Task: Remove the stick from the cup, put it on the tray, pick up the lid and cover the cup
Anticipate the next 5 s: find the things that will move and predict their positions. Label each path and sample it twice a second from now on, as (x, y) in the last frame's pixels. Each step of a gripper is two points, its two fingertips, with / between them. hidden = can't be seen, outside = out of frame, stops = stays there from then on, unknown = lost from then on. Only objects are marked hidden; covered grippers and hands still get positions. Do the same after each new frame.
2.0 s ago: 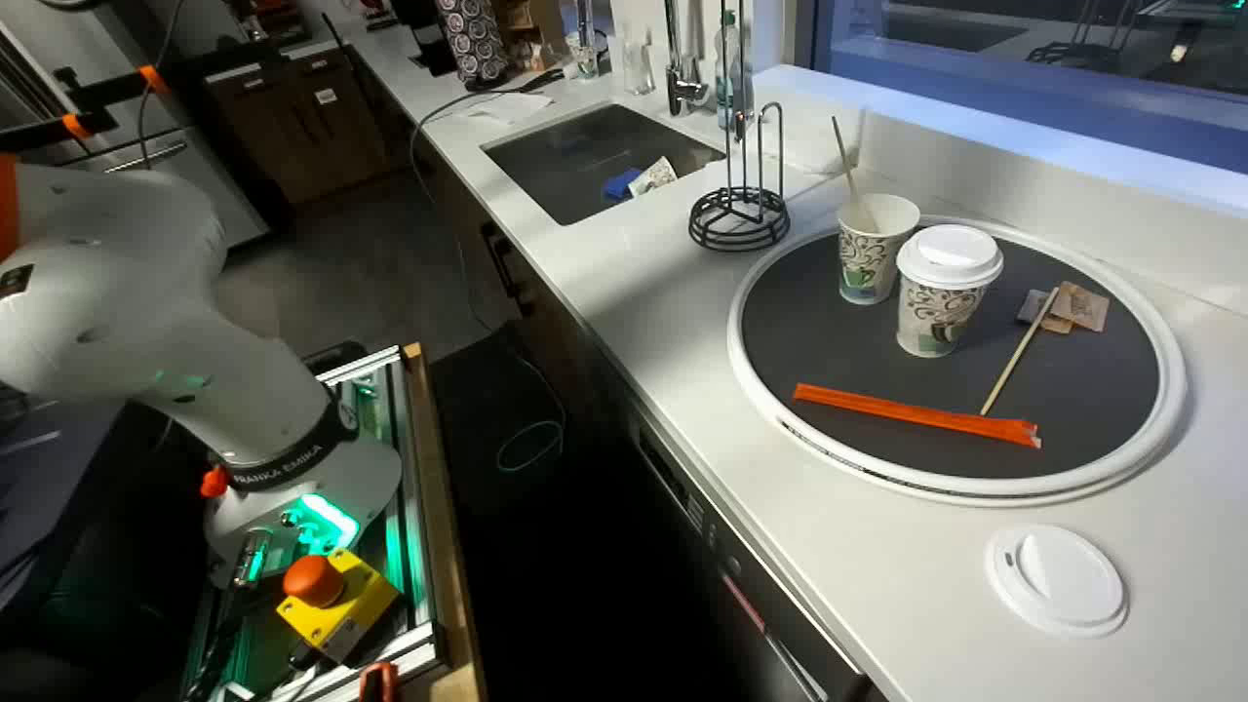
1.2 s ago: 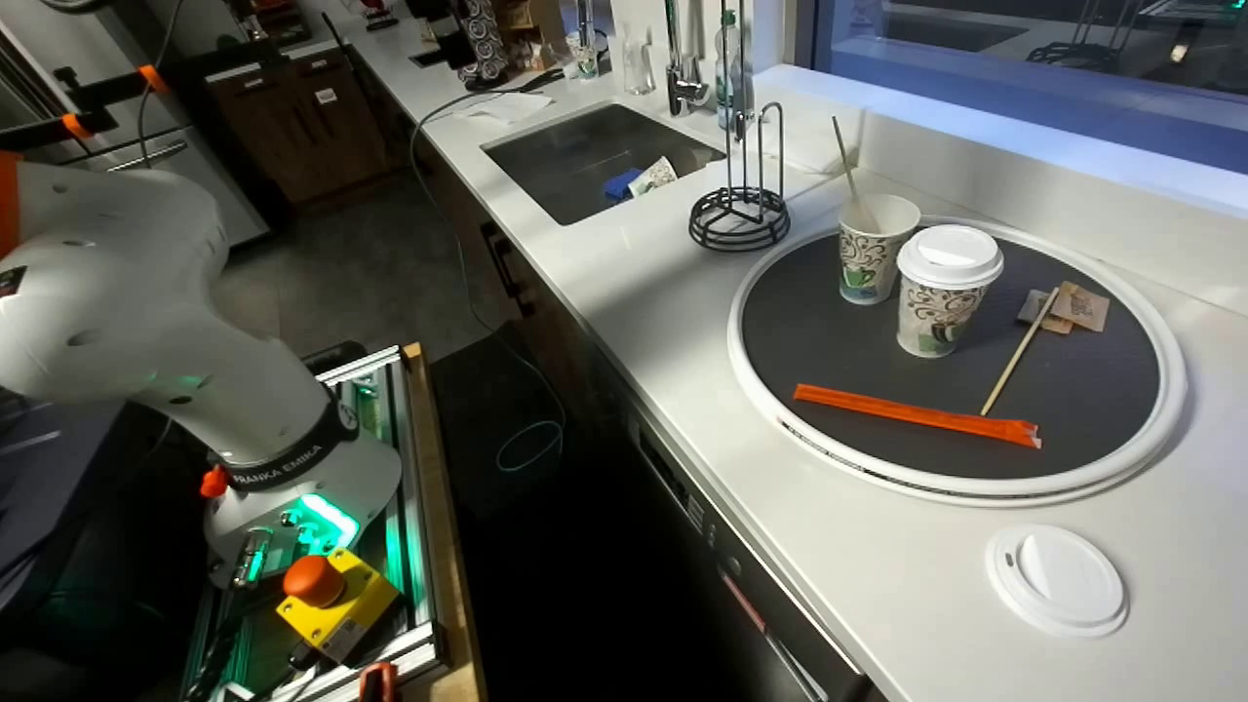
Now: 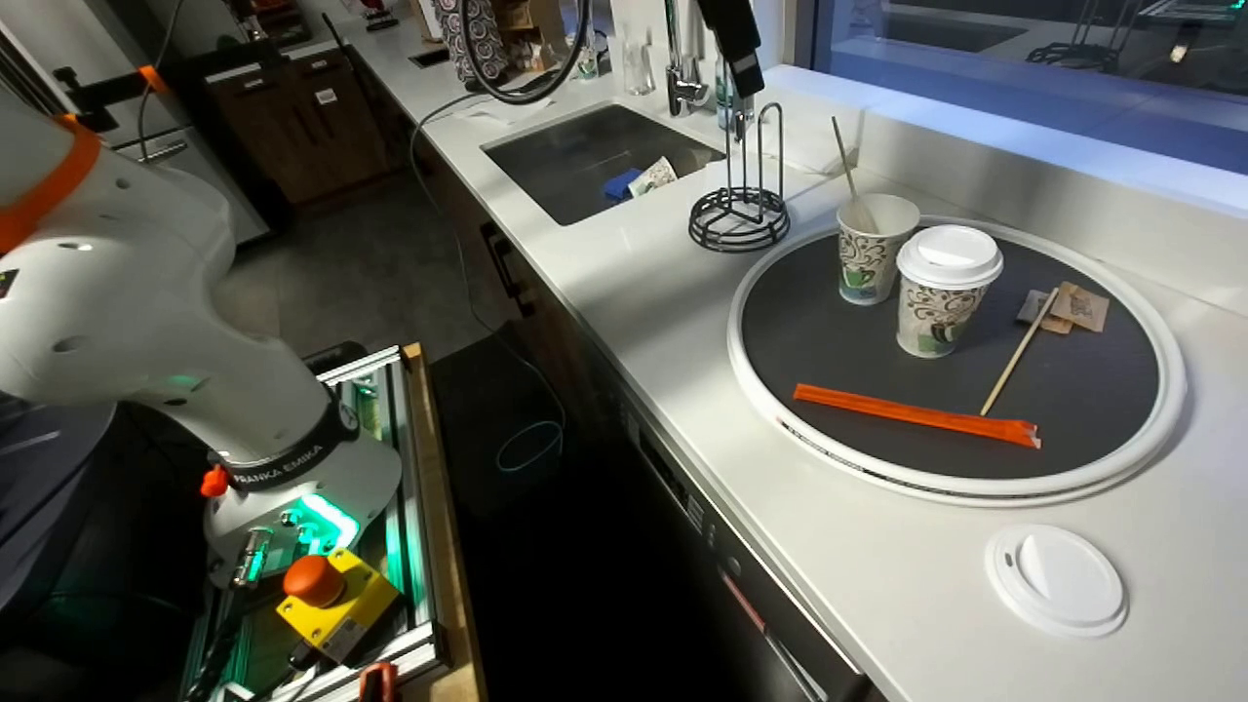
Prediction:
patterned paper cup: (874, 248) (874, 248) (874, 248) (874, 248) (874, 248) (874, 248) (874, 248) (874, 248) (869, 249) (844, 255) (844, 255)
gripper: (754, 92)/(733, 51) (762, 94)/(746, 52) (790, 143)/(782, 98) (830, 128)/(803, 88) (839, 131)/(787, 102) (848, 130)/(791, 106) (873, 146)/(803, 133) (871, 145)/(808, 135) (852, 142)/(830, 138) (872, 126)/(867, 125) (887, 106)/(883, 105)

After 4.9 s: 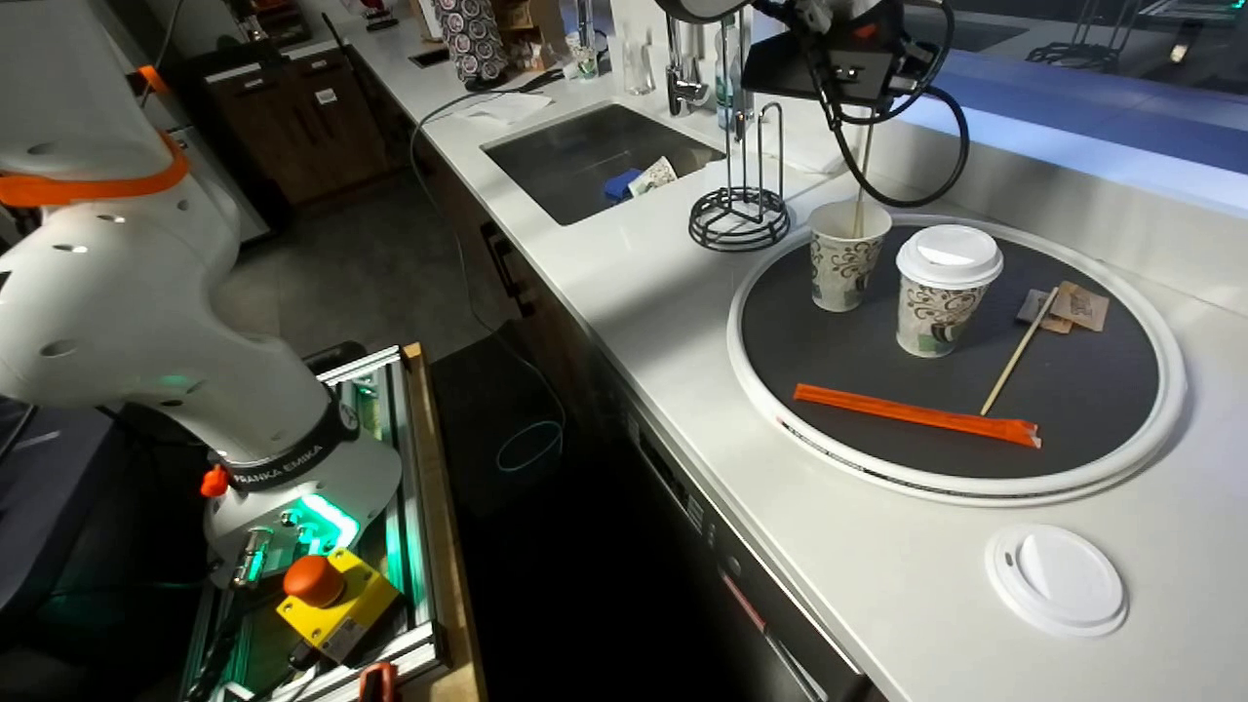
wooden stir stick: (860, 195) (875, 156) (891, 117) (900, 125) (864, 183) (852, 213) (855, 242) (883, 282) (893, 297) stops
gripper: (885, 110)/(880, 110) (900, 70)/(895, 69) (919, 18)/(914, 18) (939, 11)/(934, 11) (915, 96)/(910, 95) (904, 128)/(899, 126) (904, 164)/(899, 163) (920, 191)/(896, 183) (941, 192)/(877, 169) (1001, 218)/(943, 168) (1014, 246)/(963, 186)

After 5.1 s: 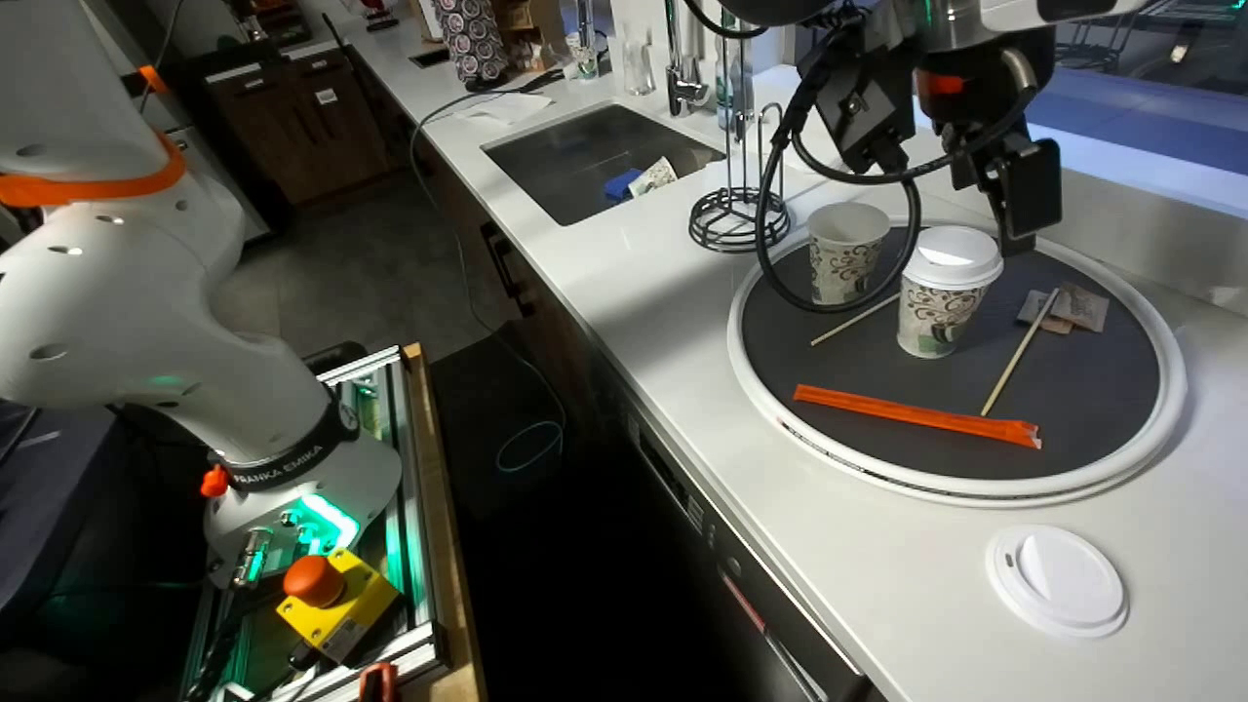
white plastic lid: (1057, 579) (1057, 579) (1057, 579) (1057, 579) (1057, 579) (1057, 579) (1057, 579) (1058, 575) (1070, 561) (1091, 526) (1121, 522)
gripper: (1017, 251)/(968, 190) (1099, 408)/(1083, 317) (1078, 521)/(1088, 423) (1093, 573)/(1094, 470) (1079, 591)/(1075, 490) (1077, 628)/(1069, 524) (1079, 641)/(1069, 536) (1079, 641)/(1068, 537) (1081, 628)/(1072, 541) (1098, 601)/(1093, 561) (1136, 577)/(1129, 540)

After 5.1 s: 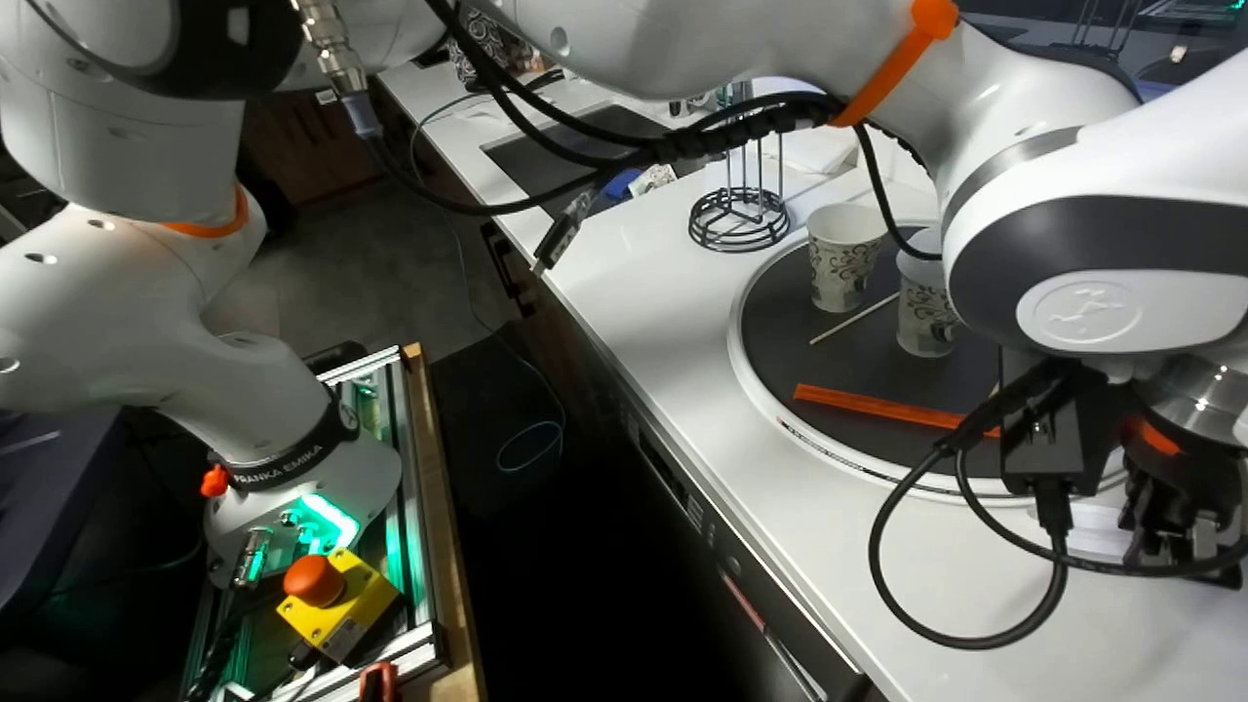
white plastic lid: (1125, 523) (1125, 561) (1127, 564) (1126, 563) (1123, 557) (1130, 543) (1162, 523) (1168, 459) (1096, 382) (1038, 337) (993, 411)
gripper: (1141, 573)/(1134, 536) (1187, 509)/(1187, 508) (1182, 540)/(1168, 497) (1148, 629)/(1126, 524) (1137, 640)/(1127, 569) (1139, 610)/(1138, 603) (1192, 591)/(1191, 587) (1230, 498)/(1227, 495) (1158, 400)/(1154, 399) (1103, 339)/(1099, 338) (1068, 362)/(1040, 358)

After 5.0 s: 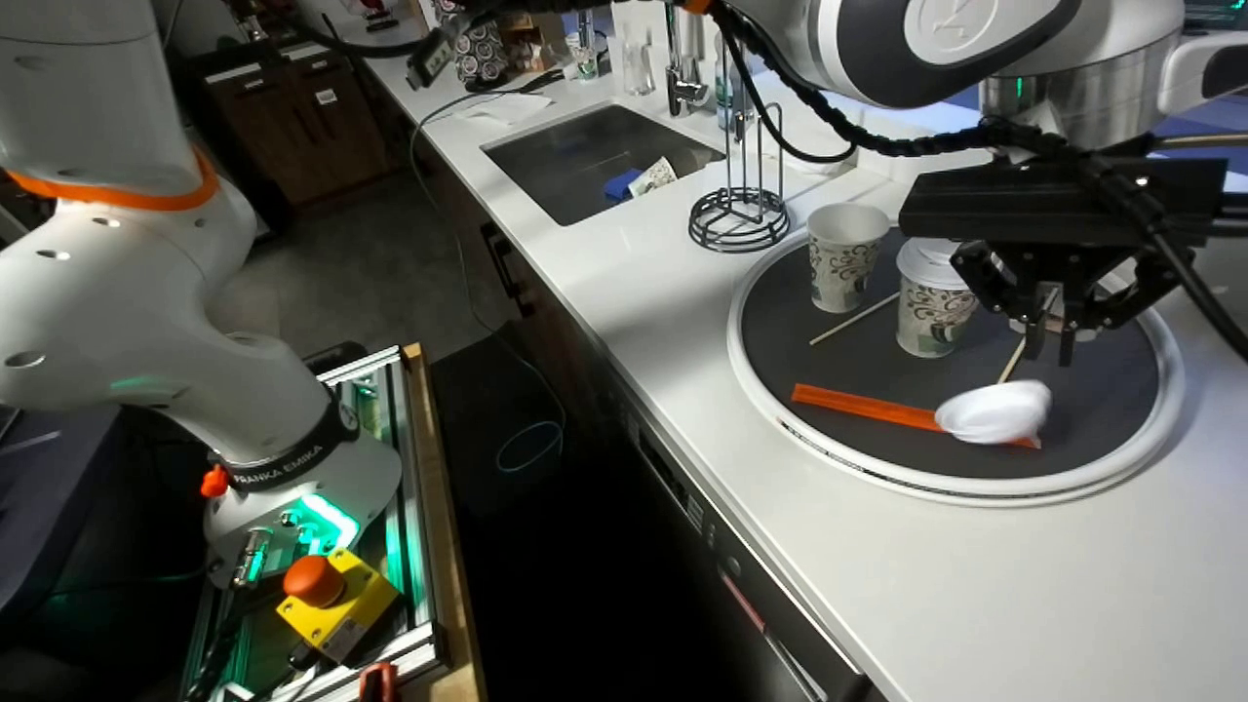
white plastic lid: (993, 411) (1003, 418) (1013, 425) (1022, 431) (1024, 432) (1024, 432) (1029, 426) (1041, 396) (977, 337) (877, 277) (788, 207)
gripper: (1068, 362)/(1040, 358) (1078, 364)/(979, 344) (1046, 390)/(944, 338) (1033, 418)/(954, 357) (1023, 435)/(964, 387) (998, 414)/(983, 402) (993, 397)/(990, 395) (1015, 372)/(1011, 369) (936, 303)/(932, 301) (842, 255)/(839, 253) (770, 181)/(767, 179)

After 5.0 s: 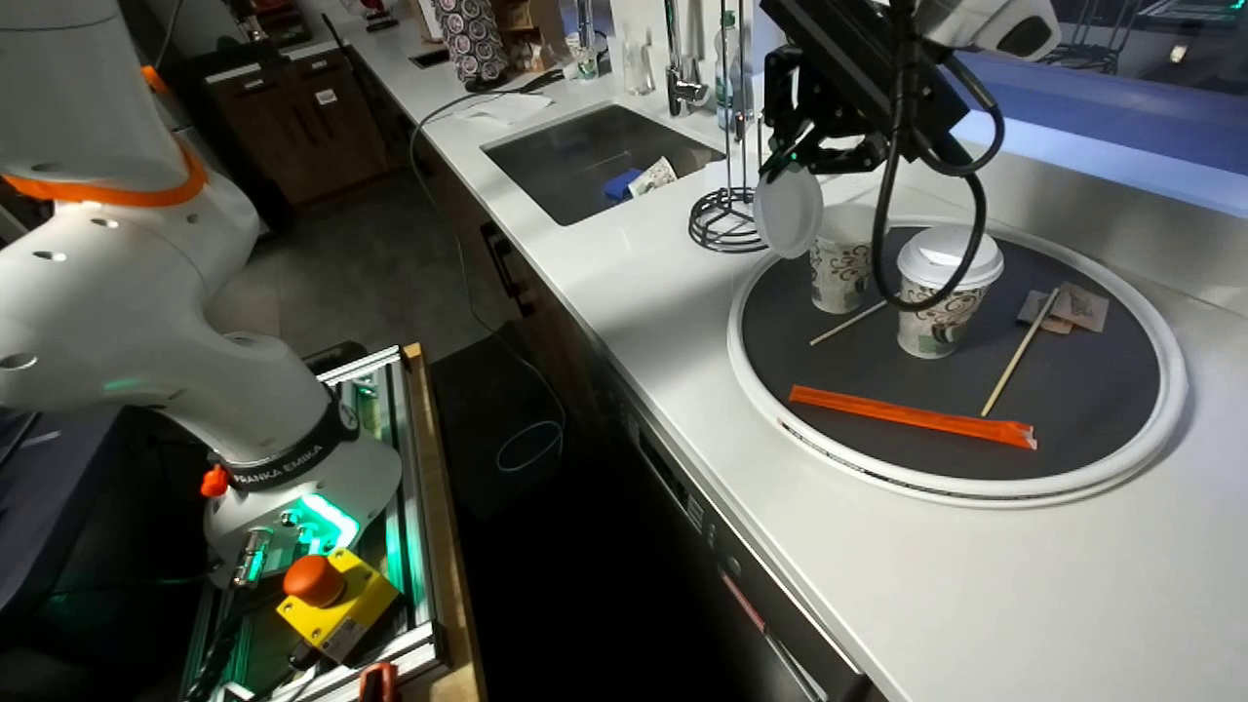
white plastic lid: (788, 207) (782, 177) (807, 185) (833, 194) (811, 203) (813, 219) (825, 227) (838, 234) (841, 230) stops
gripper: (770, 181)/(767, 179) (772, 146)/(771, 143) (839, 119)/(838, 115) (862, 107)/(861, 104) (819, 105)/(818, 102) (802, 119)/(801, 115) (812, 151)/(812, 147) (840, 156)/(840, 152) (852, 162)/(851, 155) (854, 164)/(851, 145) (853, 176)/(846, 129)

